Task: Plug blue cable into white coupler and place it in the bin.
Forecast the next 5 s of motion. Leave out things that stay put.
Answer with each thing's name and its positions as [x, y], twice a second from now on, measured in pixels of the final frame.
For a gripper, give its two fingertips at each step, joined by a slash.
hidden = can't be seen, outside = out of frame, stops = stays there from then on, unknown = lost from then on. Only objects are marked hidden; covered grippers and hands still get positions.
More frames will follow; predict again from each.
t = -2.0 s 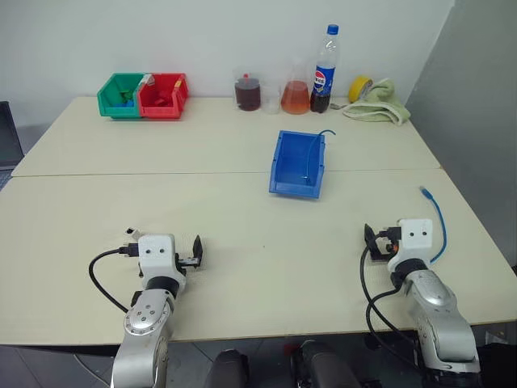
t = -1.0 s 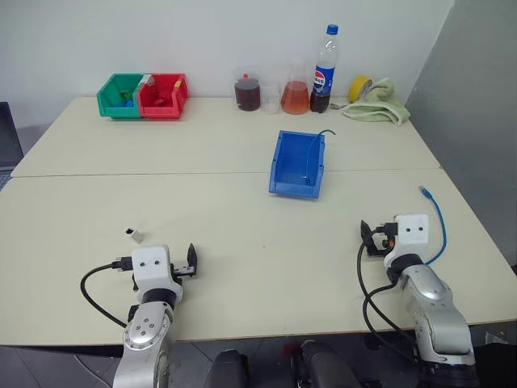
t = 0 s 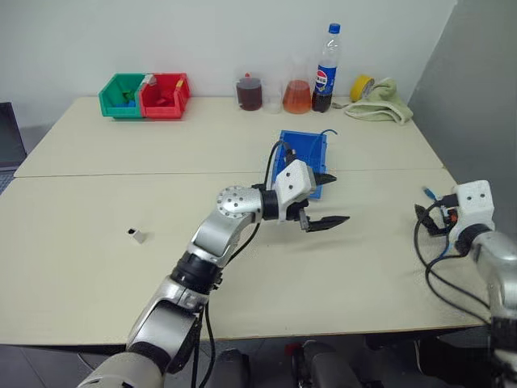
blue network cable: [443, 224] [443, 224] [443, 224] [444, 224] [407, 229] [348, 230] [271, 238] [267, 240] [263, 243] stops
left gripper: [337, 179]/[350, 217] [331, 195]/[343, 233] [325, 196]/[338, 234] [330, 188]/[343, 226] [277, 210]/[296, 242] [220, 239]/[249, 264] [161, 290]/[204, 297] [161, 266]/[201, 279] [161, 242]/[198, 262] [185, 222]/[201, 252] [210, 230]/[211, 262]
right gripper: [414, 205]/[446, 196] [417, 191]/[443, 184] [426, 213]/[455, 205] [427, 216]/[430, 213] [386, 220]/[388, 216] [325, 221]/[326, 217] [248, 236]/[250, 232] [258, 234]/[261, 219] [268, 232]/[272, 205] [275, 247]/[280, 213] [276, 254]/[283, 219]

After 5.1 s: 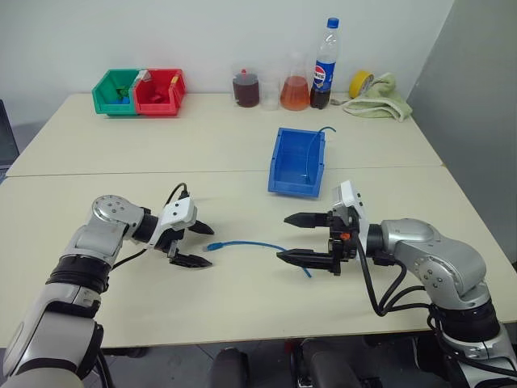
blue network cable: [261, 244] [261, 244] [268, 233] [276, 220] [293, 191] [323, 138] [335, 131] [342, 136] [347, 138] stops
left gripper: [214, 233]/[212, 264] [217, 232]/[215, 264] [222, 229]/[221, 253] [226, 226]/[227, 240] [239, 215]/[241, 221] [266, 192]/[270, 196] [276, 195]/[279, 198] [280, 201]/[283, 205] [282, 204]/[285, 207] stops
right gripper: [276, 255]/[284, 220] [284, 256]/[291, 221] [283, 249]/[290, 215] [282, 242]/[290, 210] [281, 233]/[289, 204] [285, 211]/[293, 195] [290, 190]/[300, 184] [291, 186]/[302, 182] [290, 189]/[301, 185] [287, 192]/[296, 189] [287, 194]/[293, 191]

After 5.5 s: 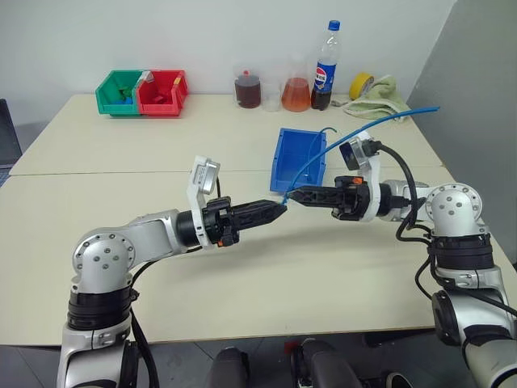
blue network cable: [348, 137] [347, 137] [343, 139] [340, 141] [340, 140] [341, 140] [341, 140] [341, 139] [341, 139] [339, 150] [331, 172]
white coupler: hidden hidden [135, 236] [134, 236] [130, 236] [129, 237] [134, 238] [152, 237] [222, 234] [253, 246] [265, 250]
left gripper: [284, 205]/[287, 209] [246, 214]/[256, 226] [102, 219]/[137, 238] [92, 230]/[130, 241] [118, 233]/[148, 245] [127, 233]/[152, 245] [130, 238]/[143, 244] [148, 236]/[161, 242] [218, 233]/[228, 244] [251, 242]/[256, 255] [264, 245]/[268, 259]
right gripper: [287, 195]/[290, 192] [287, 194]/[290, 192] [283, 195]/[286, 192] [282, 197]/[285, 194] [282, 197]/[285, 195] [282, 197]/[285, 194] [282, 196]/[285, 193] [282, 195]/[285, 192] [280, 193]/[283, 190] [277, 203]/[279, 199] [272, 217]/[274, 213]

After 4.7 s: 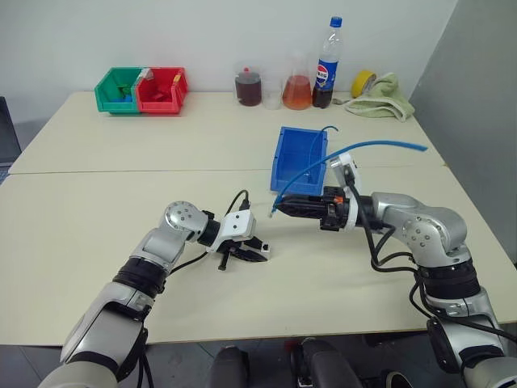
blue network cable: [338, 154] [327, 183] [319, 205] [315, 212] [312, 216] [309, 222] [307, 221] [305, 221] [304, 221] [303, 221] [307, 210]
left gripper: [264, 246]/[267, 259] [264, 245]/[268, 259] [263, 245]/[267, 259] [263, 245]/[267, 259] [263, 245]/[267, 259] [263, 245]/[267, 259] [263, 245]/[267, 259] [263, 245]/[267, 259] [263, 245]/[267, 259] [263, 240]/[266, 260] [253, 228]/[258, 259]
right gripper: [275, 207]/[278, 203] [270, 223]/[272, 219] [270, 235]/[271, 231] [268, 239]/[270, 235] [265, 242]/[267, 237] [264, 243]/[266, 238] [263, 243]/[265, 238] [263, 244]/[265, 239] [263, 244]/[265, 239] [262, 244]/[265, 240] [269, 239]/[271, 235]

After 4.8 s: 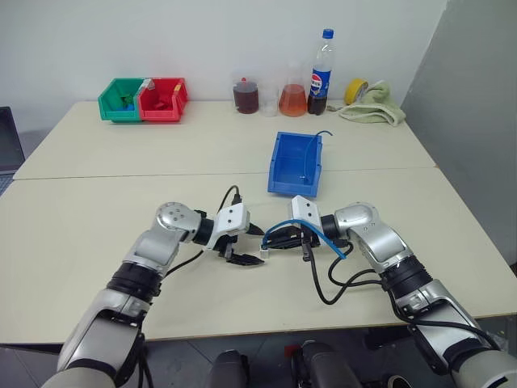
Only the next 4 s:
blue network cable: [303, 222] [314, 192] [313, 160] [312, 134] [314, 130] [317, 129] [311, 124] [307, 125] [308, 129]
white coupler: [264, 252] [279, 243] [284, 209] [292, 177] [297, 174] [298, 176] [297, 177] [295, 177] [292, 179]
left gripper: [264, 234]/[264, 262] [235, 219]/[248, 254] [233, 209]/[254, 237] [231, 200]/[260, 221] [229, 195]/[261, 215] [227, 191]/[260, 211] stops
right gripper: [262, 245]/[264, 240] [279, 230]/[281, 226] [285, 197]/[288, 193] [294, 166]/[296, 162] [296, 161]/[298, 157] [293, 162]/[296, 158] [290, 143]/[309, 138] [292, 127]/[317, 122] [293, 126]/[319, 122]

